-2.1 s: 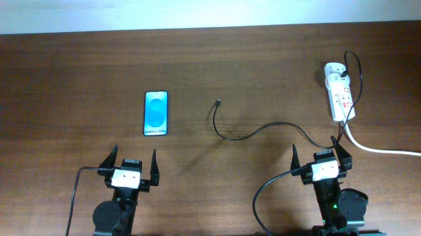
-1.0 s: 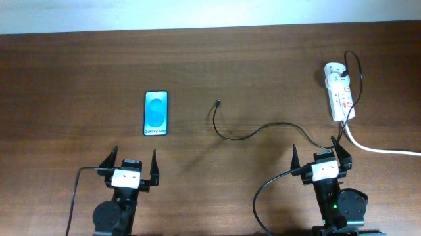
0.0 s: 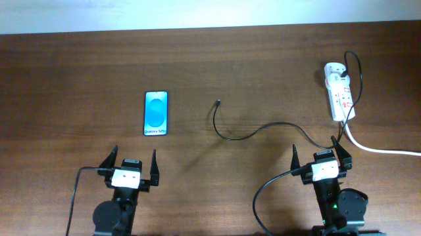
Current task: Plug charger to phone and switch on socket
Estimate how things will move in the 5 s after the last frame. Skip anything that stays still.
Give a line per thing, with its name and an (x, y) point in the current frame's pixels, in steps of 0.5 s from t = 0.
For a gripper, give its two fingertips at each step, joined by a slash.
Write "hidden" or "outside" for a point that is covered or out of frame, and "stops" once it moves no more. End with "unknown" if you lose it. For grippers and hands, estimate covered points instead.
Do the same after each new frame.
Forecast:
blue-screen Galaxy phone: (156, 113) (156, 113) (156, 113) (156, 113) (156, 113) (156, 113) (156, 113) (156, 113) (155, 113) (154, 108) (156, 92)
robot's left gripper: (117, 147)/(153, 151) (117, 147)/(153, 151) (114, 147)/(151, 150) (116, 128)/(154, 136) (143, 80)/(173, 89) (146, 110)/(173, 113) (144, 111)/(171, 113) (143, 113)/(169, 114) (145, 112)/(167, 112) (144, 105)/(166, 106) (145, 91)/(168, 90)

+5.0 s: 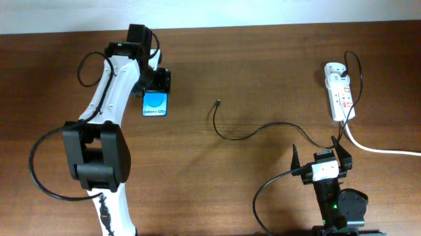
blue-screen Galaxy phone: (156, 92) (166, 95) (174, 98) (180, 98) (185, 94) (199, 100) (202, 103) (210, 110) (210, 110) (213, 112) (242, 80)
robot's left gripper: (145, 91)/(168, 90) (160, 96)/(180, 85) (165, 101)/(184, 87) (174, 105)/(189, 86) (182, 105)/(193, 83) (192, 111)/(203, 89) (197, 113)/(209, 92) (201, 117)/(215, 97) (201, 117)/(215, 97) (203, 114)/(214, 96) (205, 96)/(228, 80)
robot's right gripper: (295, 145)/(331, 137) (296, 144)/(332, 137) (292, 142)/(324, 137) (287, 125)/(314, 120) (261, 94)/(277, 100) (222, 101)/(237, 108) (220, 100)/(235, 107) (216, 109)/(228, 114) (216, 109)/(223, 111) (219, 110)/(220, 110) (251, 80)/(251, 80)

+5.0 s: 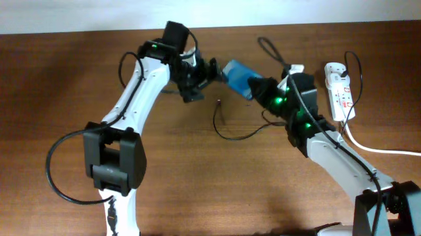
blue-screen Galaxy phone: (242, 80) (232, 65) (225, 67) (224, 66) (220, 64) (205, 67) (179, 72) (169, 68) (173, 69) (180, 69) (191, 71)
robot's left gripper: (205, 96)/(228, 80) (214, 72)/(224, 50) (216, 64)/(221, 52) (216, 59)/(217, 54) (217, 54)/(217, 53) (181, 52)/(181, 52) (177, 57)/(177, 57) (162, 54)/(162, 54) (162, 57)/(162, 56) (171, 56)/(172, 55) (189, 55)/(189, 54)
robot's right gripper: (251, 80)/(251, 80) (243, 70)/(243, 70) (233, 73)/(233, 73) (231, 71)/(231, 72) (230, 71)/(230, 77) (248, 68)/(258, 85) (227, 85)/(239, 91) (214, 103)/(221, 108) (213, 107)/(214, 107) (227, 94)/(227, 94) (218, 110)/(218, 110)

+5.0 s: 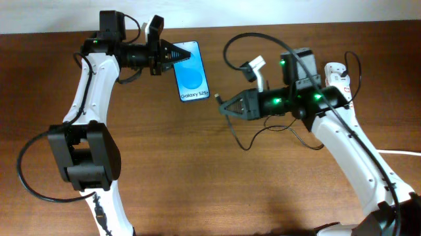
blue-screen Galaxy phone: (191, 71) (187, 58) (185, 47) (187, 46) (190, 50) (193, 55) (197, 73) (201, 109) (198, 114) stops
black charging cable: (291, 125) (278, 121) (274, 119) (274, 118) (274, 119) (275, 121) (279, 124) (289, 129) stops
robot's left gripper: (189, 55)/(189, 54) (187, 43)/(187, 43) (180, 29)/(180, 29) (185, 30)/(185, 30) (186, 30)/(186, 30) (193, 32)/(193, 32) (193, 60)/(194, 60) (197, 99)/(197, 99) (191, 104)/(198, 100) (176, 108)/(189, 102) (140, 73)/(169, 67)
robot's right gripper: (221, 109)/(221, 109) (194, 102)/(194, 102) (199, 88)/(199, 88) (199, 89)/(199, 89) (198, 86)/(198, 86) (200, 87)/(204, 88) (233, 90)/(238, 92) (238, 98)/(246, 100) (239, 98)/(247, 100) (240, 100)/(248, 102) (369, 80)/(375, 86)

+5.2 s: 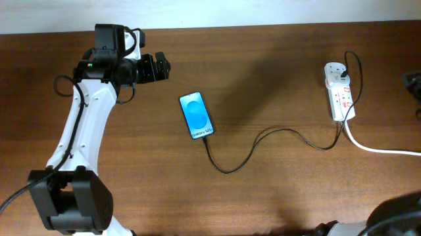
robot's right gripper: (404, 76)/(413, 88) (364, 80)/(375, 89) (348, 89)/(360, 97) (346, 90)/(358, 98) (349, 92)/(360, 101) (346, 88)/(359, 97) (344, 90)/(357, 99) (386, 37)/(408, 47) (333, 51)/(373, 51) (314, 97)/(359, 85) (303, 135)/(339, 133)

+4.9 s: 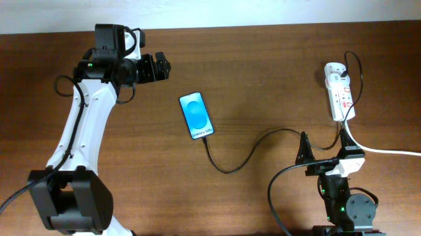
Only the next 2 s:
robot's left gripper: (140, 73)/(169, 67) (140, 73)/(169, 67) (119, 70)/(153, 70) (116, 149)/(151, 154) (111, 147)/(147, 151)
robot's right gripper: (304, 132)/(341, 129) (298, 142)/(332, 140) stops

